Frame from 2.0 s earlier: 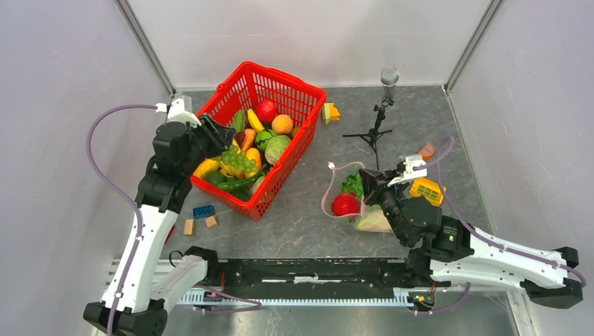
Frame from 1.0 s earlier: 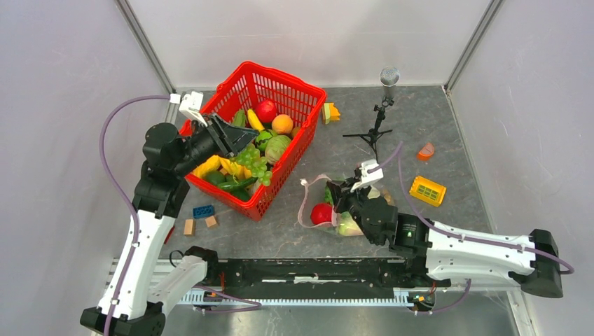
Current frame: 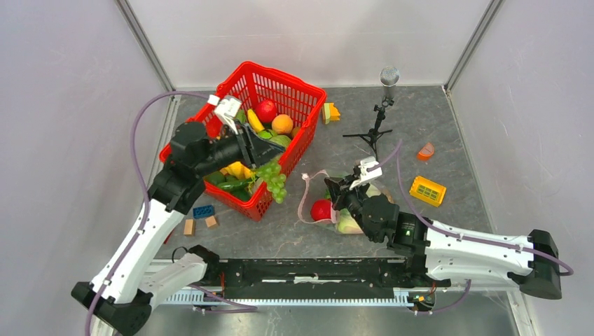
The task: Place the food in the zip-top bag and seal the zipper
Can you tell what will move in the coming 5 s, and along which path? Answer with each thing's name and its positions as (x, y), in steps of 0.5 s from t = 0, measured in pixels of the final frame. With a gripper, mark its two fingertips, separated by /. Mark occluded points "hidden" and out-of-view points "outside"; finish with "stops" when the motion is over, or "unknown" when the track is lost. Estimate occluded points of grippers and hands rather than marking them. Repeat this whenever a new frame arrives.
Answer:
green grape bunch: (272, 180) (286, 187) (284, 184) (306, 184) (325, 184) (341, 188) (346, 188) (346, 187) (343, 187) (340, 187) (338, 186)
clear zip-top bag: (342, 203) (342, 202) (338, 205) (340, 201) (339, 197) (342, 193) (349, 191) stops
red toy tomato: (322, 211) (323, 210) (319, 213) (322, 208) (321, 204) (321, 197) (330, 200) (336, 207) (338, 212) stops
robot's left gripper: (278, 145)/(284, 147) (294, 152)/(300, 156) (286, 148)/(293, 150) (310, 156)/(316, 158) (329, 150)/(336, 153) (342, 149)/(351, 154) (346, 147)/(368, 166) (300, 136)/(327, 151) (240, 135)/(268, 136) (218, 142)/(243, 133) (237, 118)/(258, 112)
robot's right gripper: (327, 177)/(327, 177) (331, 176)/(331, 176) (322, 181)/(322, 181) (332, 172)/(332, 172) (343, 166)/(343, 166) (352, 156)/(352, 156) (371, 153)/(371, 153) (378, 144)/(378, 144) (361, 159)/(361, 159) (352, 161)/(352, 161) (351, 161)/(351, 161)

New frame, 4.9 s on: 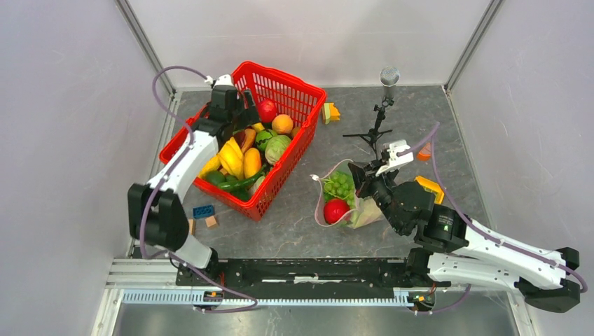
green grape bunch: (339, 187) (335, 186) (332, 186) (330, 185) (327, 184) (327, 181) (332, 179) (331, 182) (330, 184) (325, 180) (323, 179)
clear zip-top bag: (348, 195) (345, 195) (343, 195) (340, 194) (337, 193) (338, 190) (342, 190) (342, 191) (341, 193) (336, 191) (334, 190)
red toy tomato: (336, 212) (332, 210) (329, 210) (328, 209) (326, 208) (326, 205) (329, 204) (329, 205) (329, 208) (324, 204) (322, 203)
white toy radish: (368, 213) (366, 214) (364, 214) (362, 214) (359, 214) (359, 211) (363, 211) (363, 212) (362, 213) (357, 212) (355, 211)
robot's left gripper: (233, 122)/(256, 114) (238, 130)/(259, 124) (236, 132)/(259, 128) (232, 135)/(256, 131) (233, 134)/(257, 134) (246, 133)/(253, 134) (242, 120)/(244, 120) (250, 109)/(254, 110) (240, 116)/(264, 115) (262, 110)/(282, 113) (250, 132)/(270, 129)
robot's right gripper: (351, 161)/(351, 161) (345, 161)/(345, 161) (343, 160)/(343, 160) (339, 161)/(339, 161) (336, 160)/(336, 160) (335, 157)/(335, 157) (342, 157)/(342, 157) (341, 159)/(341, 159) (340, 161)/(340, 161) (333, 158)/(333, 158) (327, 159)/(327, 159)

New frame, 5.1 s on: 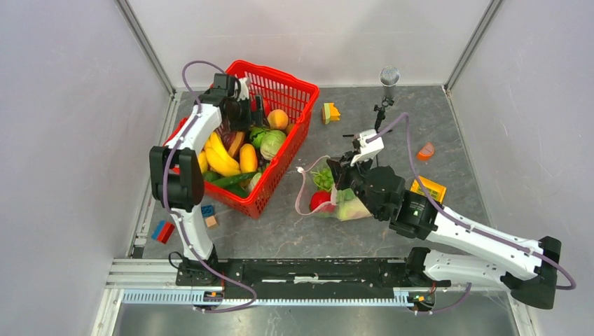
small green toy watermelon: (259, 137) (257, 137) (257, 138) (258, 138) (260, 139) (260, 139) (258, 138) (257, 135) (256, 131) (253, 118) (268, 127)
red toy tomato: (321, 202) (322, 203) (323, 206) (320, 207) (322, 207) (326, 207) stops
robot's left gripper: (249, 130)/(268, 126) (256, 126)/(275, 125) (255, 128)/(277, 128) (258, 124)/(280, 124) (253, 129)/(275, 128) (255, 130)/(277, 129) (247, 131)/(269, 129) (249, 136)/(266, 134) (245, 127)/(261, 125) (240, 117)/(257, 116) (257, 124)/(270, 126)
robot's right gripper: (330, 158)/(330, 158) (331, 158)/(331, 158) (330, 161)/(331, 161) (326, 163)/(327, 162) (330, 161)/(330, 161) (333, 162)/(333, 162) (330, 165)/(331, 165) (330, 166)/(330, 166) (333, 166)/(333, 166) (337, 168)/(337, 168) (332, 168)/(332, 168)

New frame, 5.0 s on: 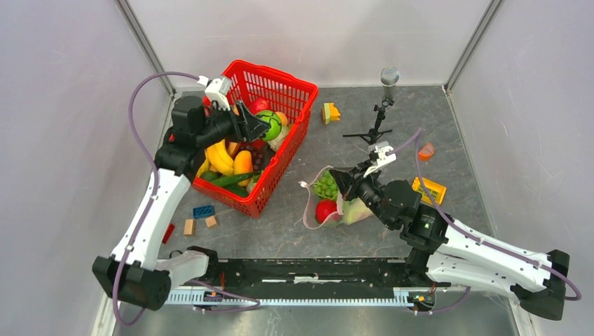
small green toy watermelon: (267, 125) (291, 159) (307, 177) (314, 183) (321, 183) (332, 182) (338, 181) (340, 183) (343, 185) (343, 187) (335, 190)
red toy tomato: (327, 212) (317, 204) (315, 203) (312, 201) (310, 201) (316, 201) (319, 203) (320, 201) (321, 199) (322, 200) (323, 209)
white toy radish: (358, 212) (351, 211) (349, 210) (348, 209) (345, 210) (351, 212) (356, 213) stops
orange and brown toy food slice: (232, 139) (233, 134) (237, 126) stops
robot's left gripper: (256, 123)/(269, 125) (280, 155)/(291, 161) (294, 170)/(304, 179) (300, 177)/(313, 184) (312, 177)/(326, 183) (327, 176)/(342, 181) (327, 180)/(344, 189) (332, 174)/(348, 184) (337, 178)/(354, 186) (334, 183)/(352, 196) (311, 166)/(331, 181)
robot's right gripper: (332, 168)/(332, 168) (323, 163)/(323, 163) (324, 161)/(324, 161) (324, 162)/(324, 162) (320, 165)/(321, 165) (330, 163)/(330, 163) (341, 162)/(341, 162) (339, 162)/(339, 162) (339, 162)/(339, 162) (350, 162)/(350, 162) (343, 163)/(343, 163)

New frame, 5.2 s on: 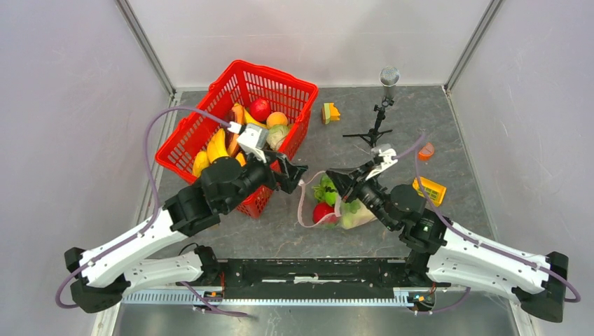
green grape bunch: (321, 191) (316, 198) (318, 200) (337, 231) (343, 247) (343, 248) hidden hidden hidden hidden (342, 197)
small green toy watermelon: (332, 191) (325, 199) (326, 201) (327, 220) (323, 230) (323, 230) hidden hidden hidden hidden (355, 199)
clear zip-top bag: (337, 200) (334, 205) (336, 207) (345, 215) (347, 219) (347, 219) (347, 219) (347, 219) (347, 219) (348, 215) (350, 203)
red toy tomato: (324, 213) (319, 219) (321, 222) (322, 244) (320, 255) (320, 255) (320, 255) hidden hidden hidden (345, 222)
white toy radish: (359, 217) (356, 221) (357, 222) (368, 217) (372, 214) (373, 212) (373, 212) (373, 212) (373, 212) (373, 212) hidden
green toy lettuce: (350, 202) (347, 203) (347, 200) (348, 200) (346, 200) (346, 200) (346, 200) (346, 200) (346, 200) (344, 197) (343, 191)
robot's left gripper: (282, 154)/(306, 165) (256, 155)/(284, 161) (255, 156)/(283, 161) (268, 160)/(293, 171) (269, 160)/(294, 171) (254, 158)/(280, 166) (250, 159)/(277, 166) (250, 159)/(277, 167) (251, 160)/(277, 167) (251, 160)/(278, 167) (274, 165)/(297, 177)
robot's right gripper: (328, 169)/(329, 169) (317, 191)/(317, 191) (328, 182)/(328, 182) (359, 159)/(360, 159) (321, 201)/(333, 189) (304, 243)/(314, 218) (297, 248)/(306, 223) (305, 240)/(310, 219) (310, 235)/(313, 222) (317, 214)/(317, 214) (361, 165)/(361, 165)

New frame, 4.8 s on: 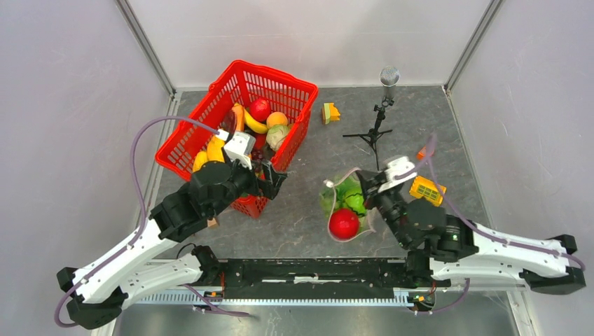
green grape bunch: (342, 200) (344, 193) (345, 190) (341, 189) (336, 187) (334, 183) (331, 179) (327, 182) (325, 188) (321, 193) (319, 197)
small green toy watermelon: (355, 201) (356, 195) (356, 193) (353, 192) (351, 193) (348, 198) (338, 204) (326, 209) (324, 216) (318, 221) (316, 224)
clear zip-top bag: (349, 205) (353, 200) (352, 199) (349, 197) (346, 196) (341, 194) (333, 190) (327, 193) (324, 199) (320, 204) (316, 208)
red toy tomato: (343, 224) (348, 219) (346, 218) (341, 214) (336, 211) (332, 206) (318, 197) (309, 195) (307, 198) (301, 200) (299, 202)
green toy lettuce: (341, 193) (347, 187) (349, 185) (349, 182) (346, 182) (349, 179) (352, 180) (348, 189) (347, 198) (344, 207) (340, 212)
robot's left gripper: (260, 163)/(286, 173) (307, 177)/(327, 191) (323, 190)/(343, 200) (328, 194)/(336, 198) (328, 192)/(328, 192) (328, 172)/(328, 172) (330, 162)/(330, 162) (342, 161)/(342, 161) (341, 174)/(341, 174) (338, 178)/(338, 178) (337, 184)/(337, 184)
robot's right gripper: (355, 169)/(355, 169) (361, 164)/(361, 164) (359, 163)/(359, 163) (359, 162)/(359, 162) (355, 165)/(355, 165) (341, 179)/(350, 171) (357, 172)/(371, 160) (366, 179)/(378, 166) (338, 202)/(348, 182) (341, 196)/(352, 175) (340, 195)/(348, 178)

